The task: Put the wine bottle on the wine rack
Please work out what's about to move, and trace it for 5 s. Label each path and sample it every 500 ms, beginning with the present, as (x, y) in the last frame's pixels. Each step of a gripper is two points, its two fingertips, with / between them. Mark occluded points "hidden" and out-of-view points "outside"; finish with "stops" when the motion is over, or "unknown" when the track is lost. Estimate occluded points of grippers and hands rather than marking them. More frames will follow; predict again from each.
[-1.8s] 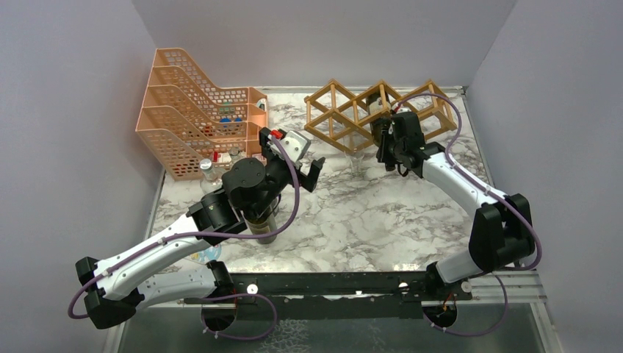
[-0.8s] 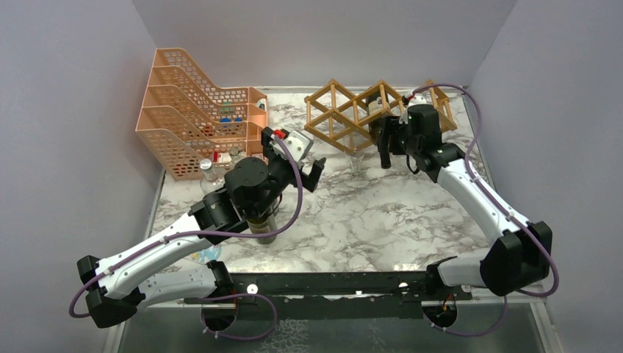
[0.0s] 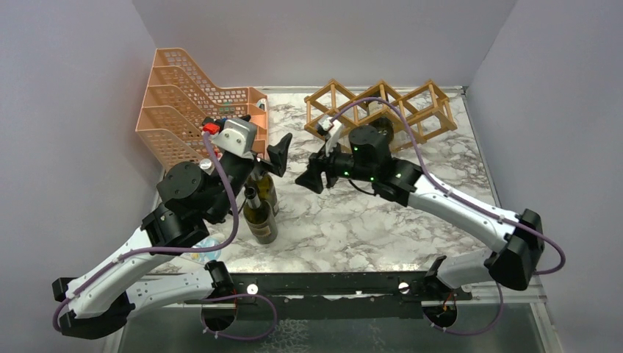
green wine bottle with brown label: (264, 190) (264, 190) (263, 191) (275, 190) (306, 186) (340, 189) (359, 189) (361, 184) (363, 184) (365, 184) (367, 177)
robot's left gripper: (251, 115)/(290, 133) (225, 113)/(267, 128) (224, 113)/(266, 128) (226, 113)/(268, 128) (242, 118)/(282, 133) (298, 141)/(327, 166) (336, 168)/(354, 196) (347, 175)/(364, 202) (356, 177)/(369, 207) (359, 178)/(368, 205) (363, 156)/(366, 181)
robot's right gripper: (297, 179)/(307, 167) (258, 175)/(267, 161) (247, 176)/(251, 167) (260, 171)/(263, 164) (296, 165)/(301, 158) (345, 164)/(352, 158) (368, 160)/(375, 156) (371, 157)/(378, 152) (374, 162)/(380, 156) (378, 163)/(390, 152) (407, 164)/(420, 152)

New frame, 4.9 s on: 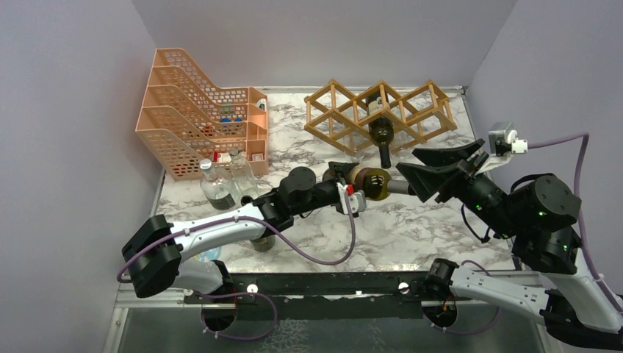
green wine bottle with brown label: (365, 181) (372, 167) (363, 154) (364, 156) (363, 156) (374, 151) (398, 140) (380, 155) (345, 163) (340, 155) (337, 144)
robot's left gripper: (360, 164)/(366, 191) (372, 140)/(367, 160) (372, 132)/(361, 149) (377, 137)/(364, 152) (375, 135)/(362, 151) (377, 126)/(366, 146) (364, 99)/(368, 130) (314, 76)/(349, 101) (284, 101)/(320, 117) (269, 111)/(306, 125) (269, 114)/(305, 128)
robot's right gripper: (397, 162)/(411, 150) (400, 179)/(418, 170) (392, 201)/(411, 193) (374, 203)/(390, 196) (375, 203)/(383, 200) (382, 195)/(391, 193) (398, 186)/(407, 186) (380, 202)/(389, 200) (352, 206)/(360, 204) (343, 203)/(351, 202) (338, 190)/(346, 190)

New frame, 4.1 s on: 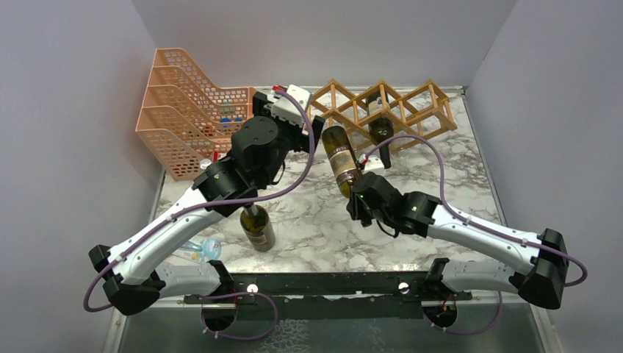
green wine bottle with brown label: (343, 164) (340, 153) (337, 142) (334, 131) (333, 124) stops
green wine bottle with white label: (258, 227) (258, 227) (258, 227) (258, 227) (258, 227) (258, 227) (258, 227) (258, 227) (258, 227) (263, 225) (276, 220)
robot's left gripper: (280, 104)/(316, 119) (269, 112)/(306, 125) (269, 114)/(305, 128) (266, 116)/(302, 129) (265, 116)/(302, 130) (265, 116)/(302, 130) (264, 116)/(301, 129) (240, 111)/(280, 120) (229, 108)/(270, 115) stops
robot's right gripper: (349, 206)/(357, 204) (342, 201)/(350, 200) (338, 188)/(346, 188) (331, 168)/(339, 169) (329, 155)/(336, 156) (323, 150)/(338, 151) (327, 139)/(345, 140) (300, 175)/(312, 162) (264, 214)/(267, 196) (242, 225)/(242, 209) (241, 219)/(241, 210)

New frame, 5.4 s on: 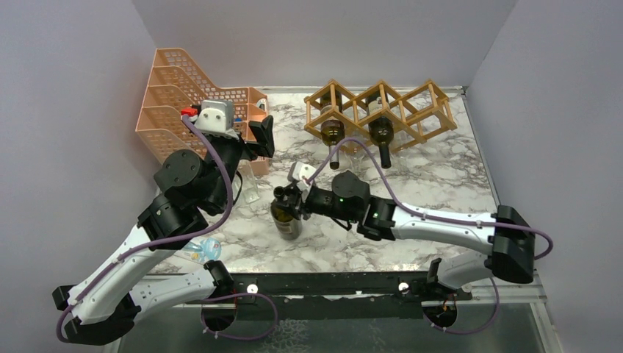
green wine bottle with white label: (286, 216) (312, 207) (337, 198) (345, 201) (342, 212) (341, 213) (333, 190) (314, 183) (311, 187) stops
robot's left gripper: (229, 110)/(271, 116) (267, 142)/(301, 151) (315, 179)/(334, 205) (331, 192)/(344, 219) (346, 204)/(348, 236) (348, 208)/(347, 237) (328, 178)/(336, 207) (310, 164)/(312, 187) (311, 168)/(308, 187) stops
robot's right gripper: (271, 203)/(275, 194) (328, 175)/(335, 169) (345, 171)/(353, 166) (347, 177)/(354, 170) (344, 197)/(348, 188) (346, 203)/(351, 188) (359, 191)/(372, 169) (358, 191)/(375, 174) (349, 208)/(367, 197) (342, 208)/(356, 199) (335, 225)/(347, 212)

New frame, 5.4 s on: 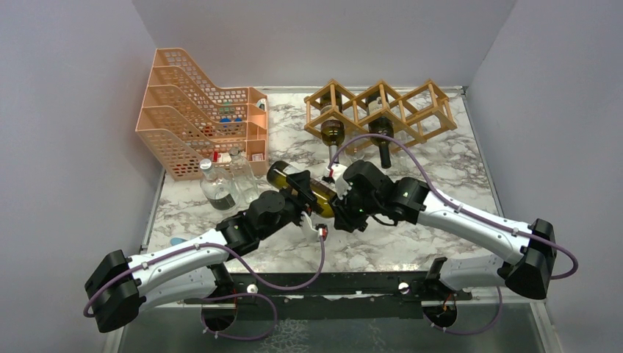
green wine bottle with white label: (306, 191) (315, 175) (347, 125) (405, 110) (437, 134) (423, 156) (427, 152) (427, 147) (423, 133) (420, 122) (417, 119)
wooden wine rack: (380, 116) (380, 116) (380, 116) (380, 116) (380, 116) (380, 116) (379, 115) (379, 115) (373, 113) (367, 111) (366, 110)
robot's left gripper: (310, 173)/(306, 191) (309, 165)/(308, 189) (302, 143)/(315, 172) (293, 144)/(322, 165) (291, 150)/(321, 167) (287, 150)/(317, 167) stops
robot's right gripper: (336, 225)/(341, 219) (342, 210)/(348, 205) (357, 169)/(365, 166) (409, 156)/(419, 156) (431, 182)/(441, 185) (413, 197)/(422, 199) (417, 189)/(426, 191) (418, 183)/(427, 184) (423, 168)/(432, 167) (423, 157)/(431, 155) (426, 154)/(434, 151)

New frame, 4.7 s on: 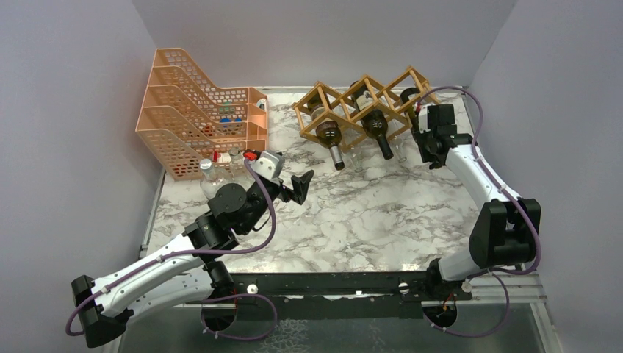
green wine bottle with white label: (419, 121) (417, 117) (413, 108) (411, 104) stops
robot's left gripper: (283, 153)/(313, 170) (283, 153)/(313, 170) (285, 154)/(315, 171) (286, 154)/(316, 171) (287, 154)/(316, 172) (283, 151)/(314, 163) (289, 138)/(321, 154) (270, 109)/(308, 123) (218, 104)/(261, 113) (215, 107)/(257, 115) (214, 108)/(257, 116)
robot's right gripper: (425, 156)/(434, 153) (426, 151)/(433, 148) (422, 140)/(429, 137) (419, 136)/(428, 133) (411, 133)/(427, 126) (411, 119)/(435, 113) (389, 128)/(406, 126) (330, 156)/(342, 146) (253, 174)/(266, 158) (228, 165)/(238, 152) (234, 162)/(239, 155)

